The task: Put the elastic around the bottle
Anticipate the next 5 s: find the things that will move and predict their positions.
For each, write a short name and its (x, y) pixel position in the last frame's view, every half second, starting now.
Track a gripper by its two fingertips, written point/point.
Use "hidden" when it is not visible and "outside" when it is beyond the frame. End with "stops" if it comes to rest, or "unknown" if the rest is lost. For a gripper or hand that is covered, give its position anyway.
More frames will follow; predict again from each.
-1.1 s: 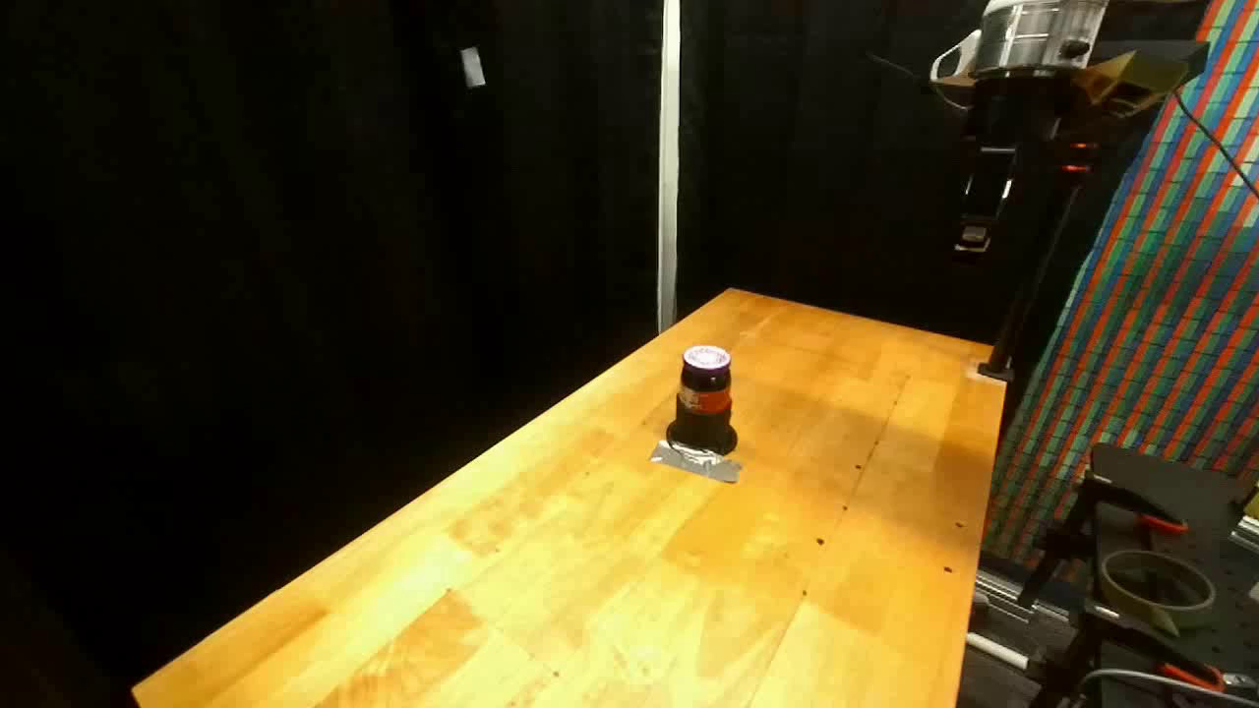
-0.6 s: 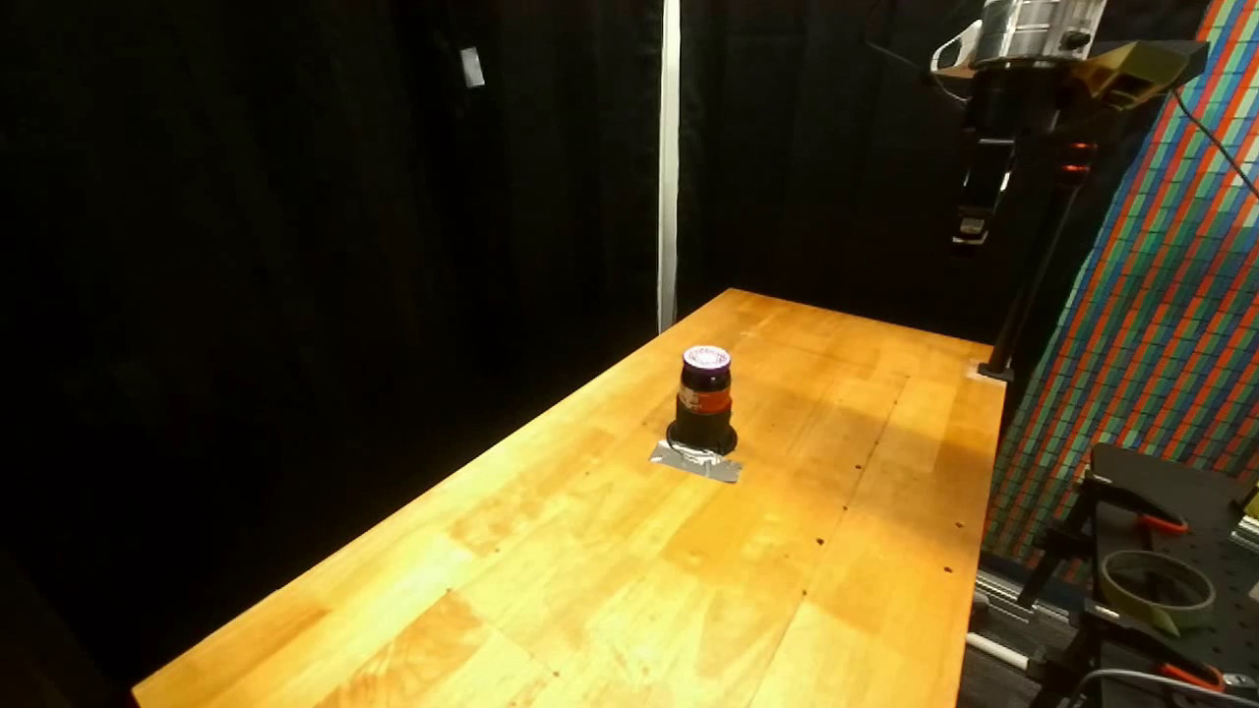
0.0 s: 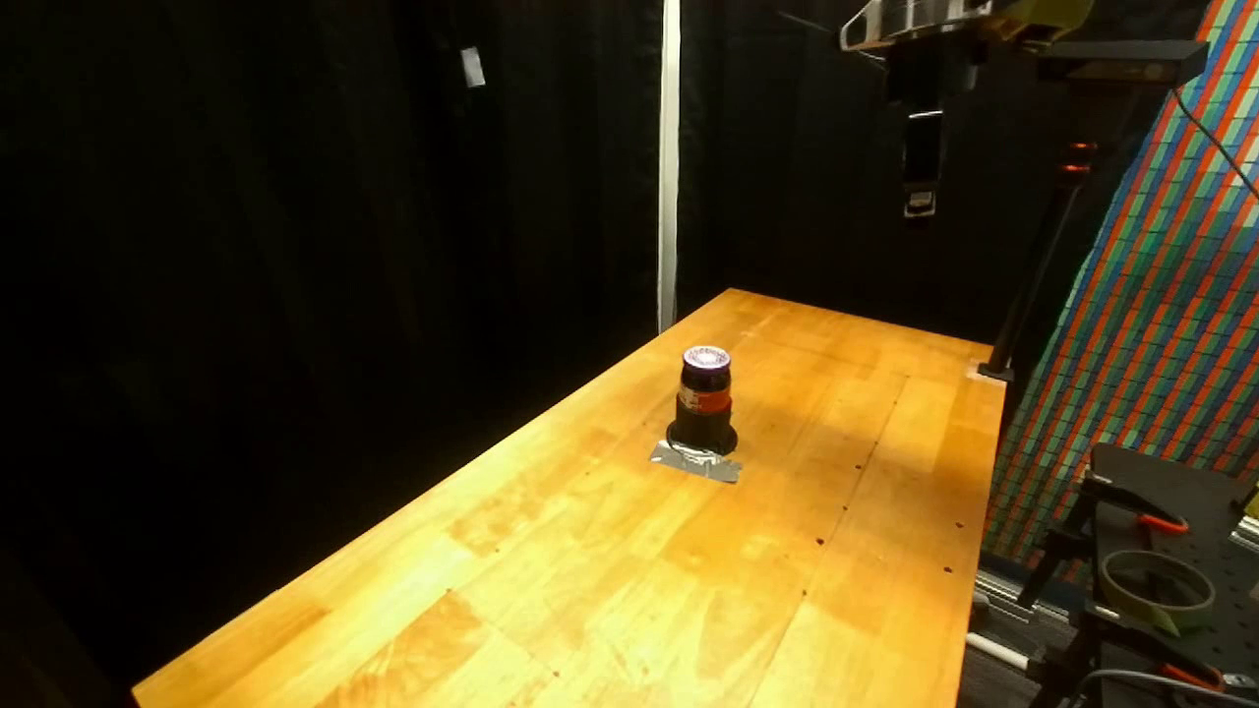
thin elastic band: (919, 205) (809, 233) (716, 289) (675, 334) (665, 351) (675, 339) (686, 351) (692, 354) (698, 357) (707, 362) (715, 367)
gripper: (920, 212)/(918, 229) (817, 228)/(807, 249) (727, 284)/(703, 306) (687, 342)/(658, 366) (684, 346)/(653, 371) (698, 333)/(666, 356) (707, 349)/(675, 372) (715, 357)/(682, 378) (722, 366)/(687, 383) (716, 364)/(680, 381) (735, 368)/(702, 389)

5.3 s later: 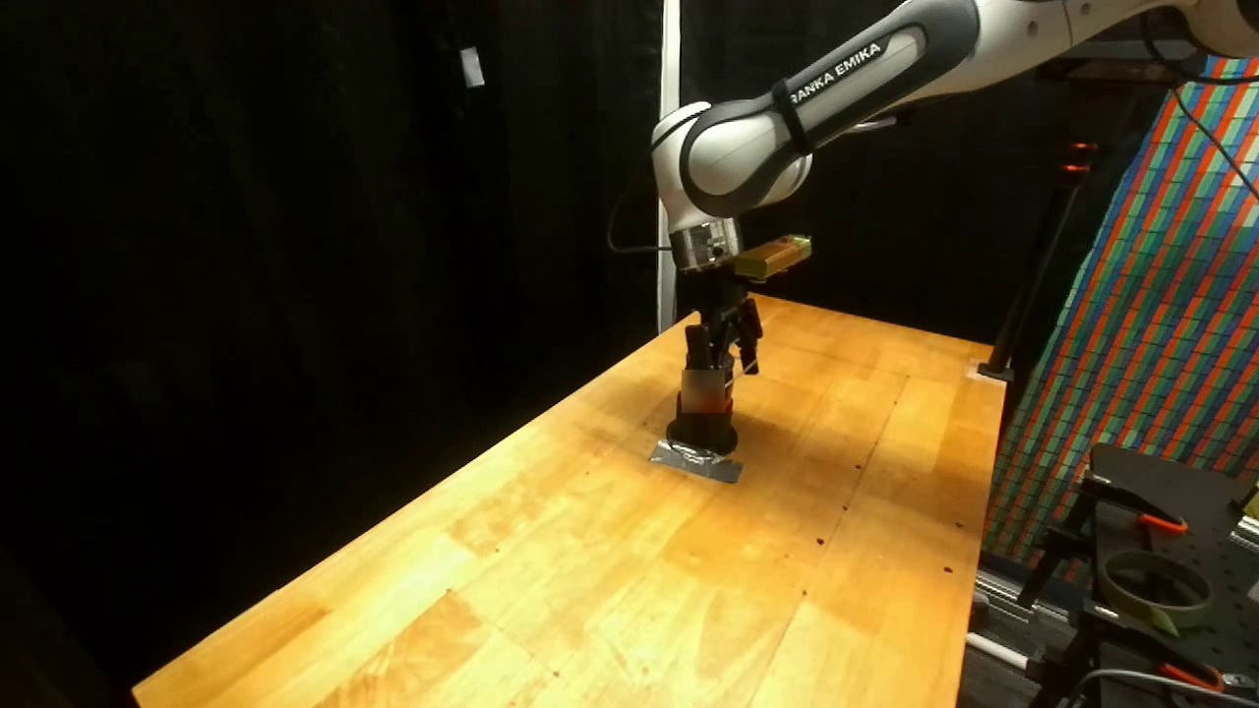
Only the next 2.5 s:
gripper: (751, 373)/(722, 397) (771, 394)/(753, 411) (759, 394)/(756, 396) (744, 375)/(741, 377) (734, 351)/(732, 353) (735, 356)/(733, 359)

